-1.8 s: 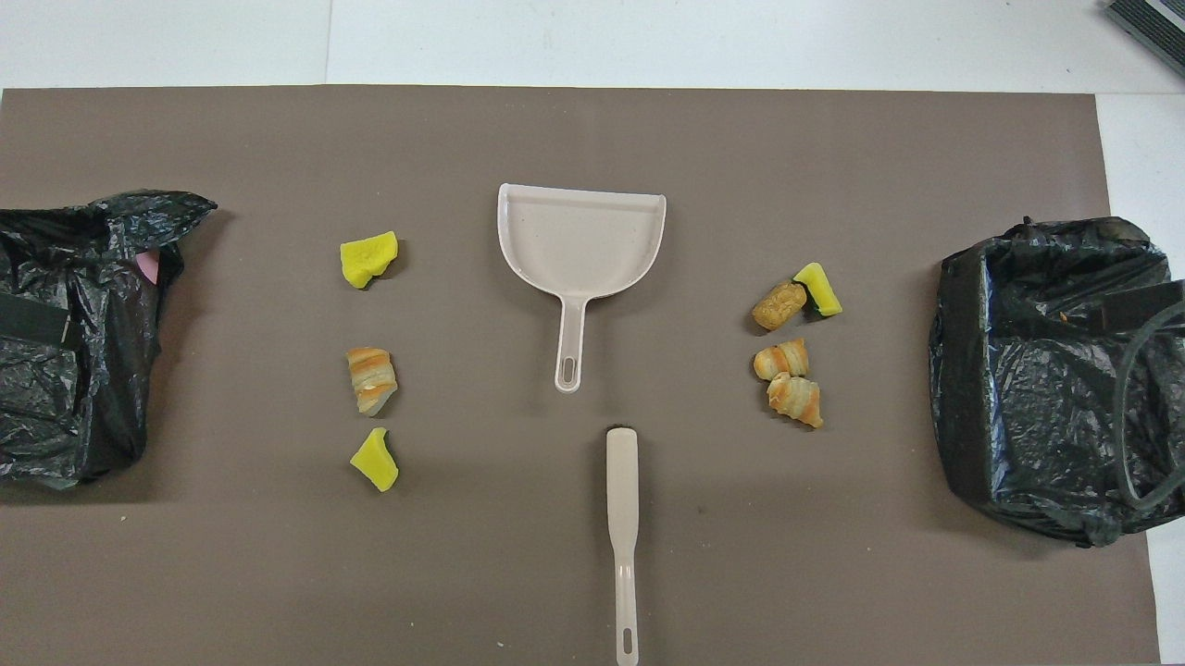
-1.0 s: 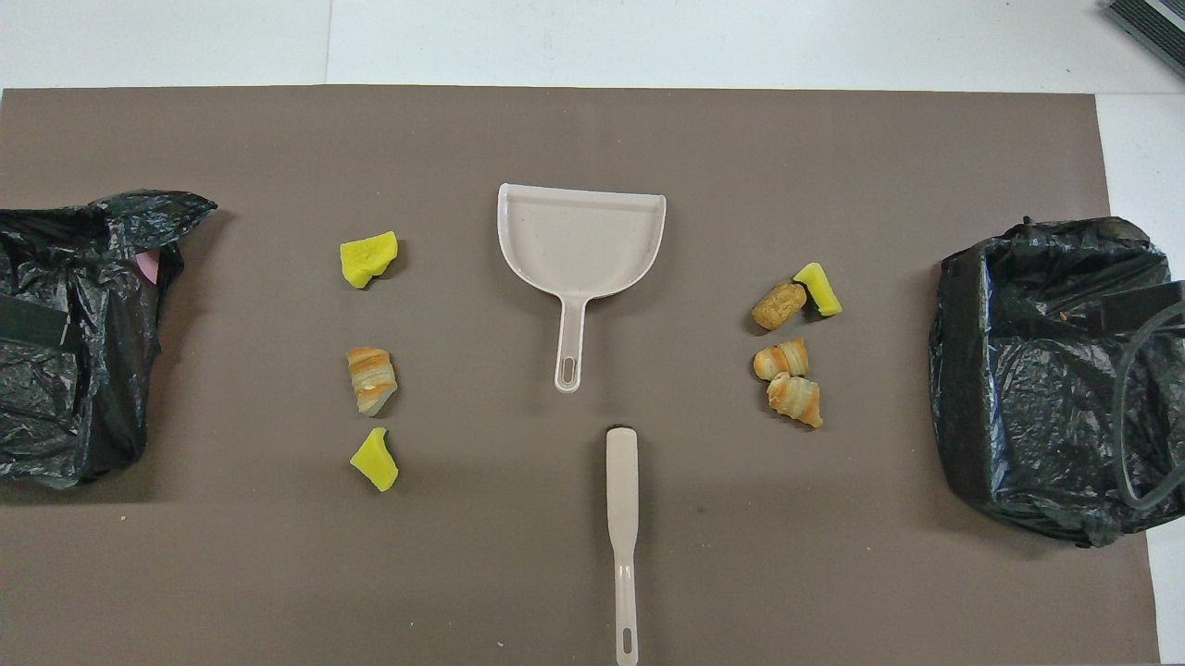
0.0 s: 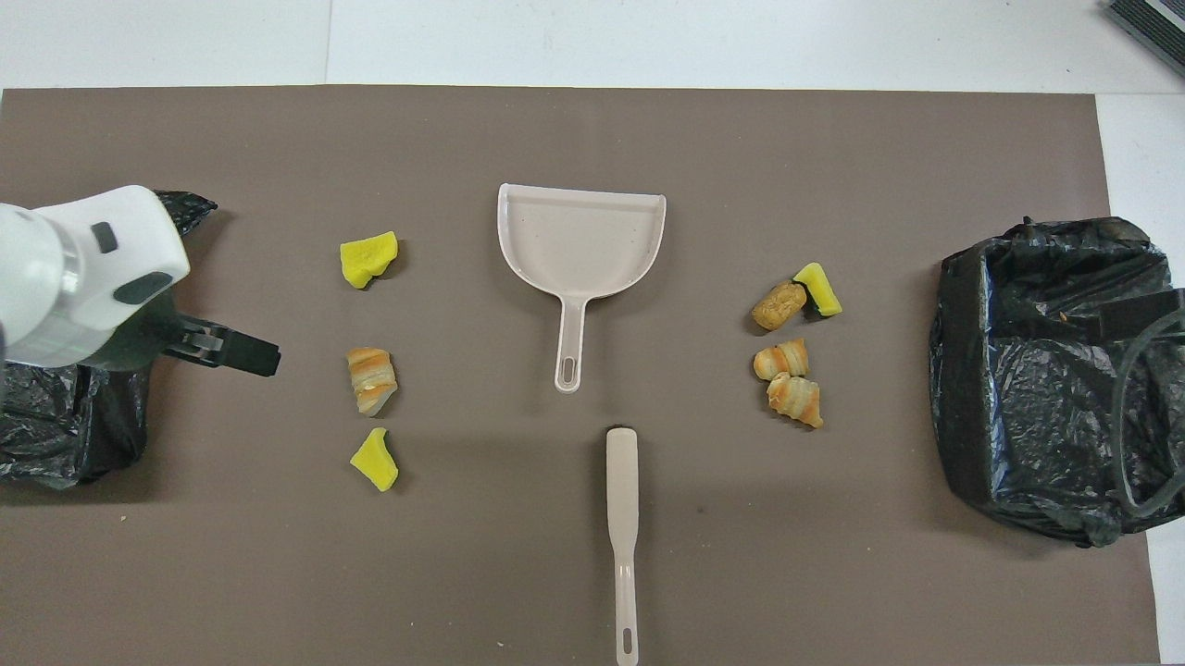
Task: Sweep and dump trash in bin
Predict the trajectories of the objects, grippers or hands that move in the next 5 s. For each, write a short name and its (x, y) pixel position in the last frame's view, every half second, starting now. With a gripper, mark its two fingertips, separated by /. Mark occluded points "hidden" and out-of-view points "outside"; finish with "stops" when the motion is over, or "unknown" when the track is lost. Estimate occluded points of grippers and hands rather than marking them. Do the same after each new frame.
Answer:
beige hand brush: (624, 542) (624, 542) (624, 542) (624, 542) (621, 543) (594, 538) (500, 531) (407, 526) (373, 538) (350, 461) (332, 395)
striped bread chunk: (372, 379) hidden (372, 379) (372, 379) (372, 379) (372, 379) (372, 379) (372, 379) (372, 379) (374, 360) (382, 340)
small yellow-green sponge piece: (374, 459) hidden (374, 459) (374, 459) (374, 459) (374, 459) (374, 459) hidden hidden (376, 411) (385, 382)
robot's left gripper: (270, 360)/(185, 339) (433, 407)/(356, 384) (577, 491)/(506, 471) (652, 573)/(583, 551) (647, 583)/(595, 567) (606, 576)/(587, 571) (509, 563)/(487, 562) (431, 545)/(409, 552) (408, 555)/(390, 569) (390, 475)/(375, 490) (371, 411)/(356, 424)
robot's right gripper: outside/(1097, 329) outside/(1098, 331) outside/(1099, 340) outside/(1098, 345) outside/(1099, 348) outside/(1100, 349) (1158, 351)/(1048, 351) (871, 305)/(779, 295) (683, 307)/(609, 294) (621, 336)/(553, 326) (605, 354)/(539, 347)

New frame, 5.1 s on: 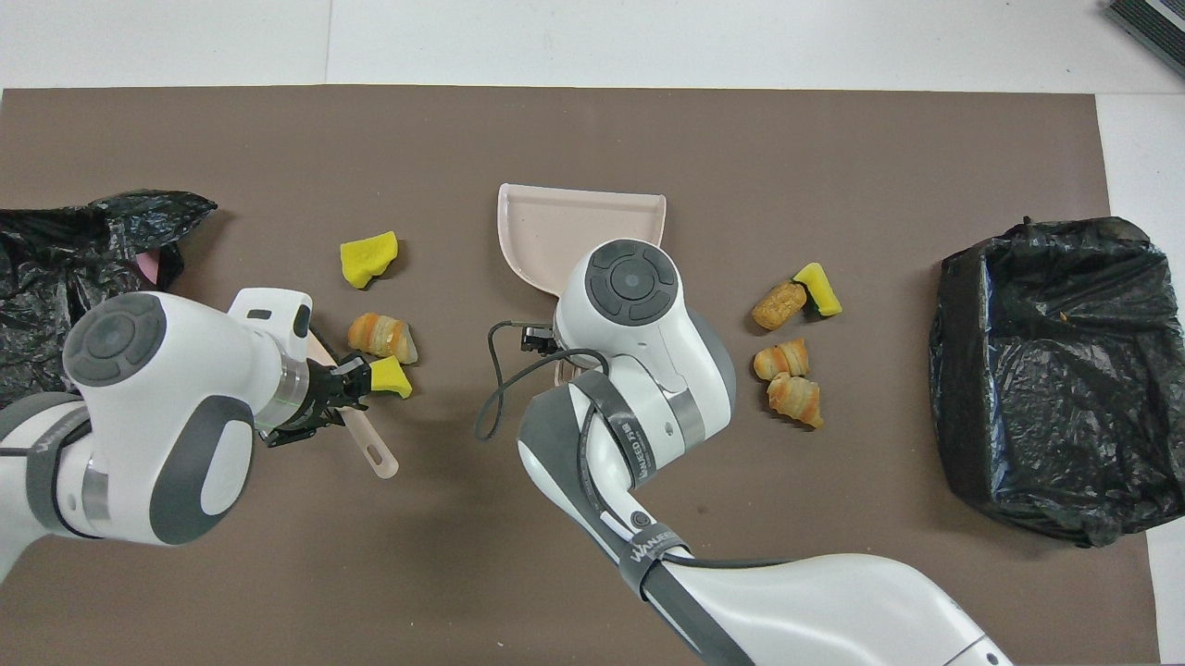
beige dustpan: (580, 263) (583, 263) (612, 229) (613, 293) (566, 376) (546, 393) (543, 396) stops
beige hand brush: (330, 385) (296, 366) (288, 386) (284, 364) (290, 333) (307, 325) (361, 357) (422, 400) (439, 414) (386, 446) (365, 486)
large yellow sponge piece: (368, 257) (368, 257) (368, 257) (368, 257) (369, 258) (383, 268) (440, 311) (513, 366) (558, 398) stops
striped bread chunk: (383, 337) (383, 337) (383, 337) (383, 337) (383, 337) (389, 341) (424, 365) (480, 408) (518, 436) stops
small yellow-green sponge piece: (387, 377) (367, 379) (367, 379) (367, 379) (367, 379) (369, 382) (386, 400) hidden hidden (409, 427) (409, 427)
robot's left gripper: (362, 402)/(346, 415) (317, 390)/(299, 400) (305, 420)/(285, 424) (289, 397)/(270, 398) (294, 369)/(275, 367) (294, 356)/(277, 349) (341, 385)/(326, 375) (405, 436)/(391, 424) (442, 449)/(426, 439) (381, 470)/(361, 471) (374, 525)/(355, 532)
robot's right gripper: (605, 353)/(544, 347) (591, 358)/(567, 356) (696, 322)/(672, 331) (751, 351)/(740, 373) (691, 389)/(686, 414) (657, 410)/(651, 433) (657, 418)/(651, 440) (657, 418)/(651, 441) (660, 417)/(654, 440) (663, 407)/(660, 430) (664, 407)/(661, 430)

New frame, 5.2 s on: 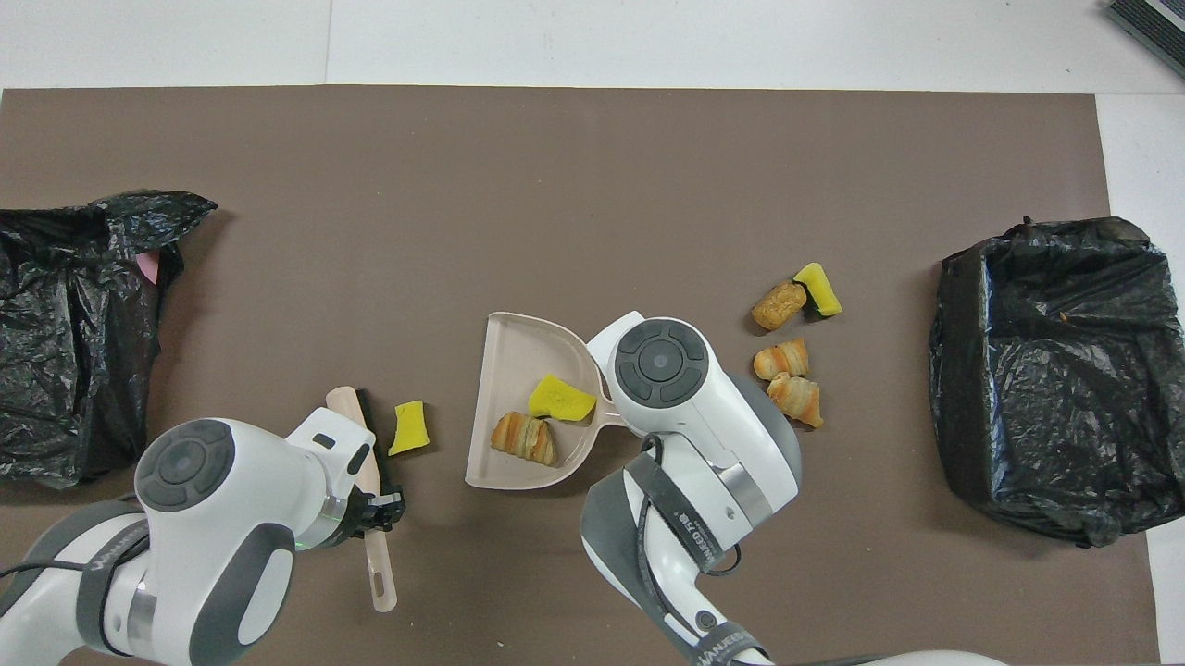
beige dustpan: (550, 401) (550, 401) (550, 401) (583, 365) (725, 322) (1052, 340) (1183, 395) (1183, 414) (1183, 405) (1149, 388) (1124, 388)
beige hand brush: (367, 496) (476, 481) (472, 454) (424, 447) (483, 498) (556, 555) (544, 568) stops
large yellow sponge piece: (561, 398) (562, 393) (550, 353) (589, 317) (739, 268) (1055, 290) (1179, 335) (1144, 363) (1145, 371) (1094, 377) (1037, 394)
striped bread chunk: (524, 438) (532, 438) (549, 433) (585, 400) (721, 369) (1018, 392) (1150, 430) (1038, 448) (1020, 448) stops
small yellow-green sponge piece: (409, 427) (494, 406) (512, 387) (548, 352) (688, 307) (996, 326) (1127, 368) (1054, 367) (1037, 363) (1037, 363) hidden
robot's left gripper: (386, 519)/(367, 526) (502, 510)/(484, 513) (497, 482)/(480, 487) (442, 472)/(424, 477) (501, 520)/(482, 525) (574, 591)/(554, 595) (566, 602)/(543, 607) (557, 520)/(490, 547) (476, 410)/(409, 440) (374, 337)/(301, 354) (270, 316)/(190, 321)
robot's right gripper: (664, 407)/(661, 430) (664, 407)/(661, 430) (665, 407)/(662, 430) (704, 381)/(699, 404) (859, 366)/(850, 393) outside outside outside outside outside outside

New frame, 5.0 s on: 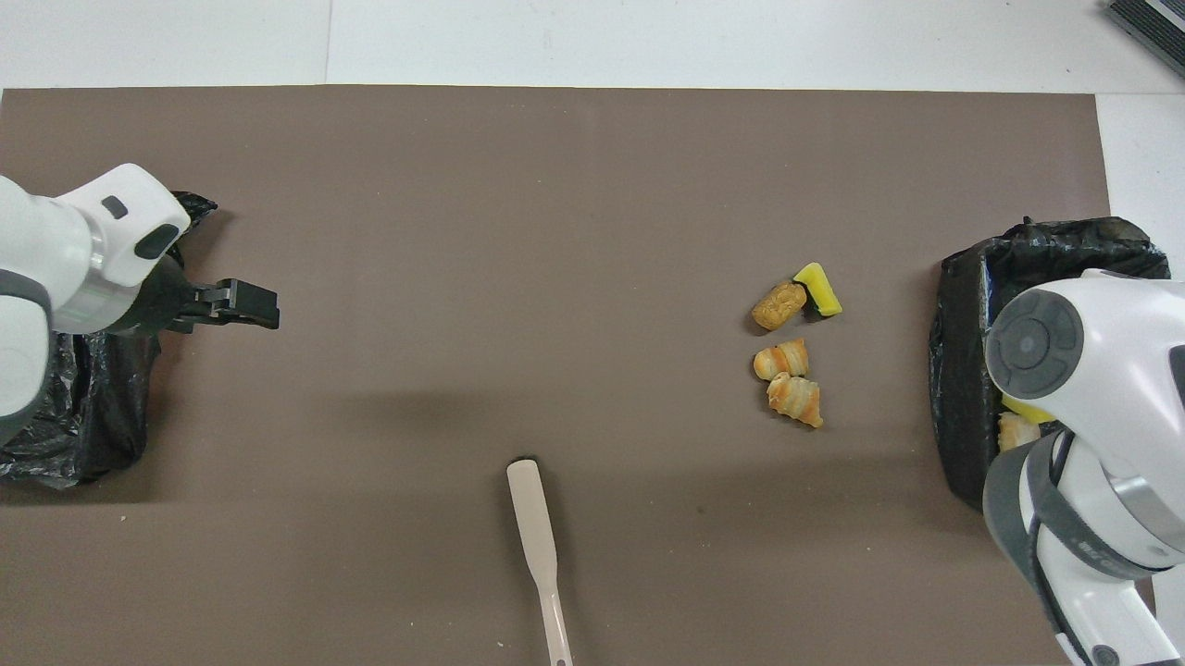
beige dustpan: (1124, 388) (1171, 392) (1043, 328) (865, 278) (687, 257) (566, 243) (533, 256) (529, 274) stops
robot's left gripper: (270, 316)/(190, 321) (170, 324)/(77, 319) (142, 321)/(42, 314) (136, 335)/(37, 329) (132, 337)/(34, 332) (130, 336)/(31, 332) (132, 335)/(33, 331) (151, 332)/(53, 325) (187, 312)/(91, 302) (307, 287)/(217, 280) (486, 281)/(410, 285)
robot's right gripper: outside outside outside (972, 397)/(942, 412) (728, 380)/(699, 386) (585, 359)/(559, 360) (551, 357)/(527, 358) (552, 368)/(523, 370) (566, 375)/(509, 383) (609, 468)/(532, 488) (603, 582)/(530, 612)

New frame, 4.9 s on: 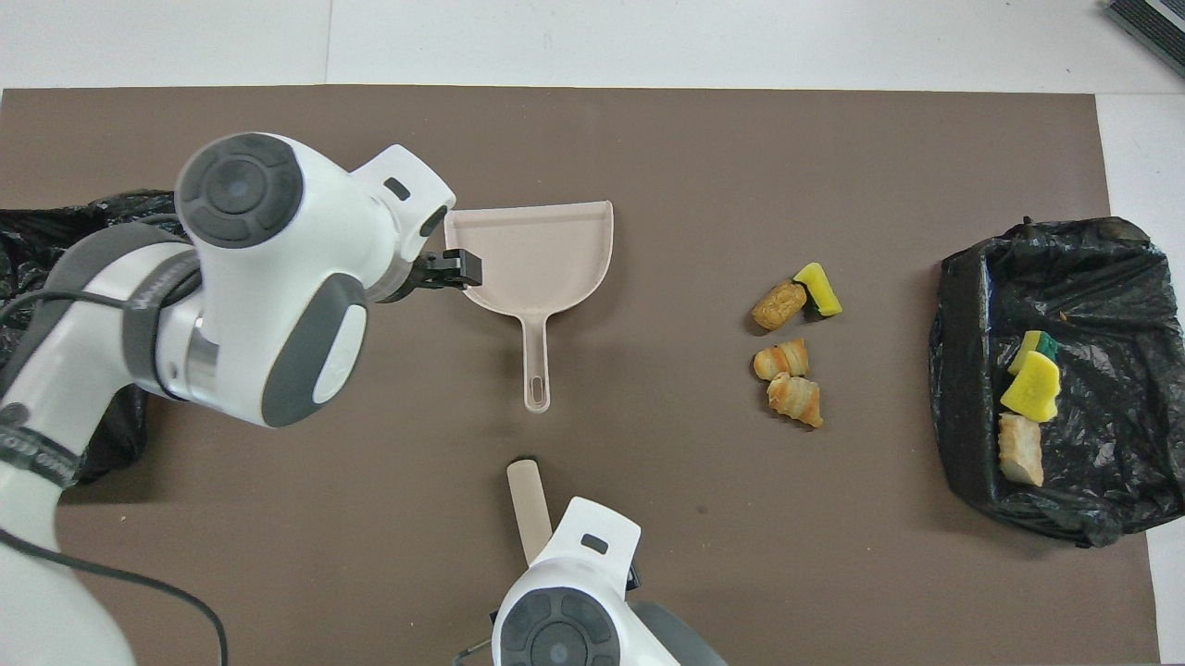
beige dustpan: (530, 281) (530, 281) (530, 281) (523, 278) (488, 241) (430, 223) (414, 236) (448, 288) (515, 351) (564, 388) (589, 397)
beige hand brush: (542, 564) (542, 564) (542, 564) (544, 568) (570, 549) (698, 472) (839, 389) (908, 357) (852, 378) (770, 405) (698, 424)
yellow-green sponge block: (817, 289) (817, 289) (817, 289) (817, 289) (817, 289) (817, 289) (817, 289) (808, 291) (778, 298) (711, 317) (630, 345)
brown bread nugget: (779, 305) (779, 305) (779, 305) (779, 305) (779, 305) (779, 305) (779, 305) (772, 308) (746, 318) (686, 343) (602, 377)
small striped croissant piece: (781, 359) (781, 359) (781, 359) (781, 359) (781, 359) (781, 359) (781, 359) (780, 360) (773, 364) (717, 384) (643, 411)
robot's left gripper: (465, 278)/(387, 281) (554, 329)/(484, 331) (561, 358)/(502, 360) (541, 357)/(519, 358) (513, 329)/(489, 332) (417, 302)/(389, 302) (357, 329)/(332, 317) (343, 366)/(326, 345) (413, 400)/(403, 377) (478, 438)/(471, 415) (497, 444)/(490, 421)
robot's right gripper: (605, 572)/(531, 603) (593, 595)/(525, 622) (591, 594)/(529, 618) (568, 596)/(550, 603) (584, 578)/(565, 584) (703, 520)/(681, 521) (872, 418)/(852, 421) (938, 374)/(919, 382) (873, 399)/(856, 406) (795, 419)/(778, 426) (700, 459)/(684, 465)

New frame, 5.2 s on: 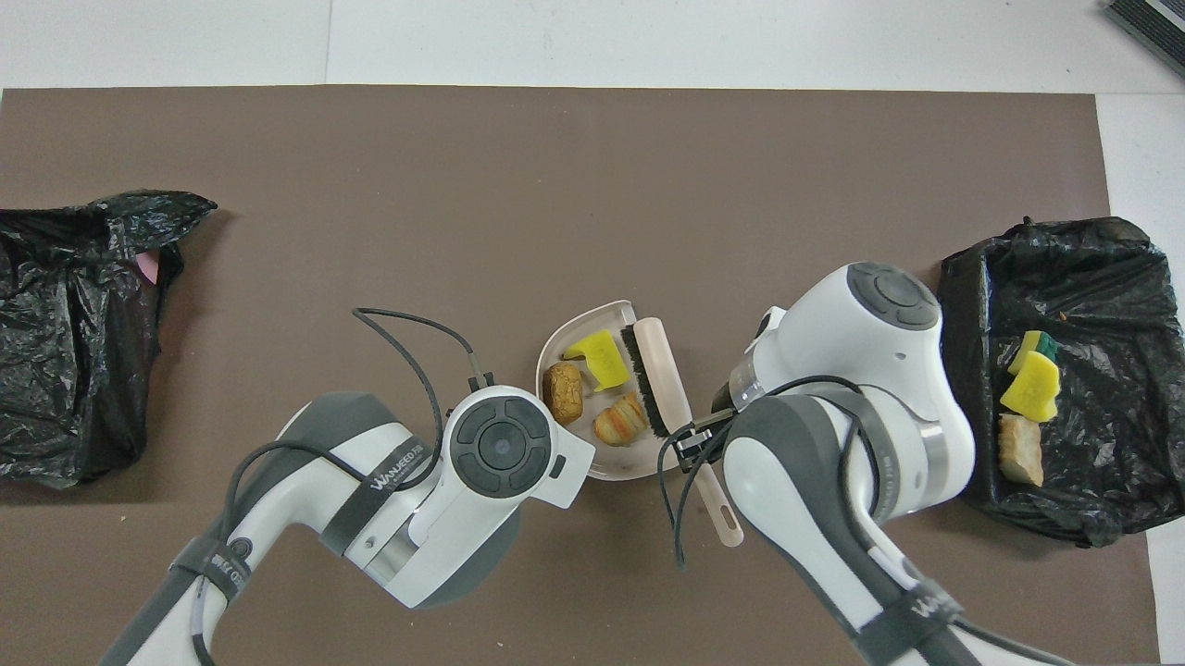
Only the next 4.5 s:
beige dustpan: (594, 398) (601, 399) (606, 407) (602, 394) (597, 375) (542, 311) (462, 262) (359, 237) (190, 268) (48, 317)
beige hand brush: (681, 426) (819, 439) (797, 474) (774, 479) (764, 477) (755, 564) (662, 600) (639, 598) stops
yellow-green sponge block: (600, 359) (606, 360) (615, 365) (612, 352) (606, 334) (550, 272) (476, 222) (379, 197) (225, 227) (68, 276)
brown bread nugget: (565, 392) (571, 395) (577, 400) (571, 381) (563, 355) (506, 295) (427, 247) (324, 221) (167, 245) hidden
small striped croissant piece: (620, 420) (628, 420) (635, 427) (618, 415) (594, 397) (540, 339) (464, 297) (360, 279) (196, 305) (51, 355)
pointed striped croissant piece: hidden (746, 429) (739, 434) (694, 424) (640, 412) (588, 351) (519, 308) (421, 290) (252, 325) (87, 376)
robot's left gripper: (503, 441)/(495, 419) (508, 440)/(502, 418) (517, 446)/(511, 424) (517, 445)/(511, 423) (506, 422)/(499, 399) (450, 361)/(442, 339) (353, 317)/(343, 292) (224, 292)/(216, 264) (53, 304)/(49, 275) outside
robot's right gripper: (702, 457)/(686, 463) (874, 464)/(853, 467) (829, 504)/(810, 508) (722, 521)/(705, 524) (773, 506)/(753, 508) (776, 644)/(751, 646) (674, 650)/(652, 651) (652, 643)/(632, 645) (650, 643)/(631, 645) (672, 615)/(604, 621)

